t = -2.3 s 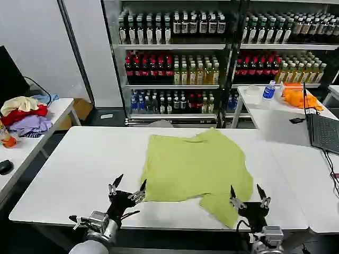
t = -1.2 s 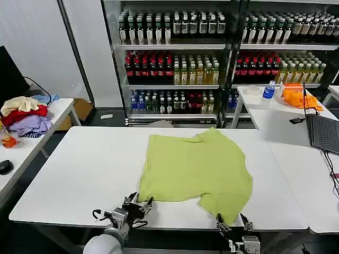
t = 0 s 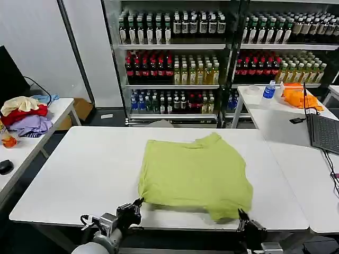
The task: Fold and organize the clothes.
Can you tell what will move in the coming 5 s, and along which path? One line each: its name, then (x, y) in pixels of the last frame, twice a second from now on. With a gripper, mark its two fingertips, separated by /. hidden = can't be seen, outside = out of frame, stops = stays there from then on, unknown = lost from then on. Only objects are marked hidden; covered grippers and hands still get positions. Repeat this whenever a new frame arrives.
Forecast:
lime green T-shirt: (195, 176) (195, 170) (194, 166) (194, 164) (195, 164) (195, 165) (195, 165) (196, 166) (197, 171) (197, 182) (195, 189)
robot's left gripper: (144, 199)/(144, 200) (145, 191)/(146, 191) (148, 180)/(148, 180) (146, 171)/(154, 174) (143, 164)/(159, 170) (141, 171)/(156, 175) (147, 178)/(147, 178) (147, 180)/(148, 180) (146, 185)/(146, 185) (143, 201)/(144, 201) (128, 205)/(146, 211)
robot's right gripper: (242, 202)/(242, 202) (243, 182)/(243, 182) (240, 164)/(240, 164) (234, 159)/(237, 158) (228, 163)/(245, 156) (241, 174)/(260, 170) (244, 188)/(244, 188) (243, 192)/(243, 192) (248, 196)/(248, 196) (251, 207)/(251, 207) (242, 209)/(263, 204)

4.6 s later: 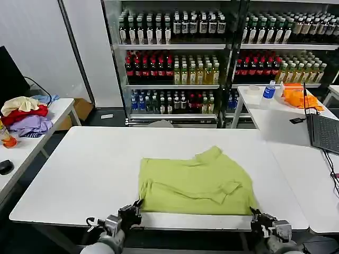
lime green T-shirt: (197, 185) (194, 190) (194, 190) (194, 190) (194, 190) (193, 190) (191, 190) (190, 189) (191, 189) (193, 195) (193, 199)
robot's left gripper: (142, 204)/(142, 204) (127, 203)/(145, 209) (128, 184)/(145, 189) (135, 163)/(151, 167) (135, 162)/(149, 165) (142, 166)/(142, 167) (141, 165)/(141, 165) (141, 162)/(142, 162) (142, 166)/(142, 166) (141, 177)/(141, 177) (140, 188)/(140, 188)
robot's right gripper: (242, 211)/(258, 208) (242, 206)/(263, 201) (233, 182)/(252, 177) (220, 161)/(236, 159) (209, 155)/(224, 153) (213, 153)/(213, 153) (214, 152)/(214, 152) (218, 148)/(218, 148) (229, 152)/(229, 152) (236, 166)/(236, 166) (241, 185)/(241, 185)

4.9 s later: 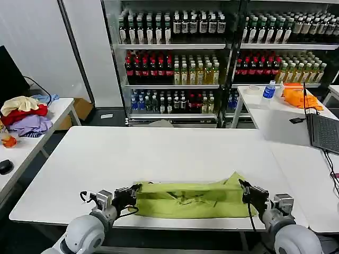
lime green T-shirt: (194, 199) (191, 200) (190, 200) (190, 200) (189, 200) (179, 199) (152, 193) (143, 189) (154, 190) (160, 191) (160, 192)
robot's left gripper: (141, 186)/(141, 186) (131, 188)/(148, 195) (128, 188)/(145, 193) (140, 195)/(140, 196) (142, 199)/(142, 199) (129, 195)/(129, 195) (93, 177)/(94, 177) (105, 165)/(106, 165) (138, 168)/(138, 168) (155, 177)/(169, 175) (160, 179)/(174, 178)
robot's right gripper: (240, 182)/(240, 182) (232, 191)/(251, 189) (235, 188)/(254, 186) (237, 188)/(257, 186) (240, 184)/(260, 182) (241, 180)/(262, 178) (241, 173)/(261, 171) (240, 171)/(260, 169) stops

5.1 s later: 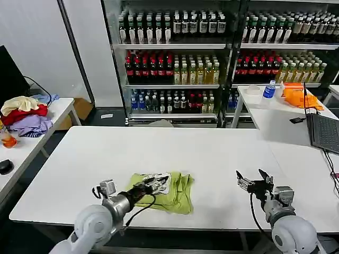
lime green T-shirt: (160, 192) (160, 192) (160, 192) (160, 192) (151, 187) (88, 162) (84, 169) (112, 168) (101, 156) (73, 148) (76, 153)
robot's left gripper: (155, 180)/(169, 178) (131, 182)/(145, 180) (135, 185)/(144, 182) (140, 185)/(141, 185) (135, 176)/(135, 176) (76, 144)/(76, 143) (96, 168)/(97, 169) (128, 167)/(129, 168) (116, 148)/(116, 148) (55, 122)/(55, 122) (80, 144)/(80, 145)
robot's right gripper: (237, 170)/(256, 169) (237, 168)/(257, 167) (240, 168)/(260, 167) (240, 168)/(260, 166) (241, 166)/(260, 165) (244, 160)/(264, 159) (244, 162)/(264, 161) (245, 167)/(266, 166) (246, 167)/(266, 167) (246, 167)/(266, 166) (251, 170)/(271, 169)

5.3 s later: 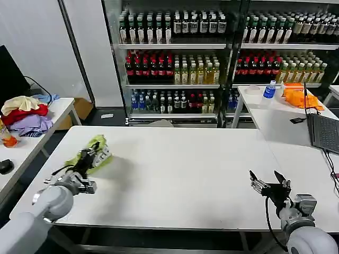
lime green T-shirt: (91, 156) (106, 161) (132, 161) (155, 166) (155, 166) (155, 166) (154, 166) (160, 162) (170, 156) (180, 151) (182, 150)
robot's left gripper: (98, 146)/(98, 146) (128, 159)/(129, 159) (156, 156)/(157, 157) (174, 153)/(188, 159) (155, 149)/(170, 153) (131, 151)/(147, 153) (126, 154)/(141, 156) (126, 157)/(142, 158) (129, 159)/(144, 161) stops
robot's right gripper: (251, 170)/(272, 170) (250, 172)/(271, 172) (249, 172)/(270, 172) (245, 170)/(265, 170) (222, 161)/(240, 161) (186, 154)/(201, 155) (175, 155)/(175, 155) (182, 151)/(182, 151) (197, 145)/(199, 145) (197, 136)/(205, 134) (196, 135)/(211, 131)

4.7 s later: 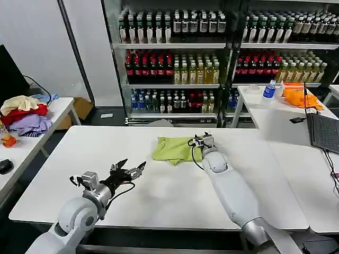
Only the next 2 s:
robot's left gripper: (130, 161)/(146, 163) (127, 157)/(144, 160) (124, 153)/(142, 156) (126, 156)/(144, 160) (124, 156)/(143, 161)
robot's right gripper: (193, 135)/(207, 131) (201, 134)/(217, 131) (223, 151)/(242, 148) (237, 165)/(258, 163) (243, 170)/(266, 169)

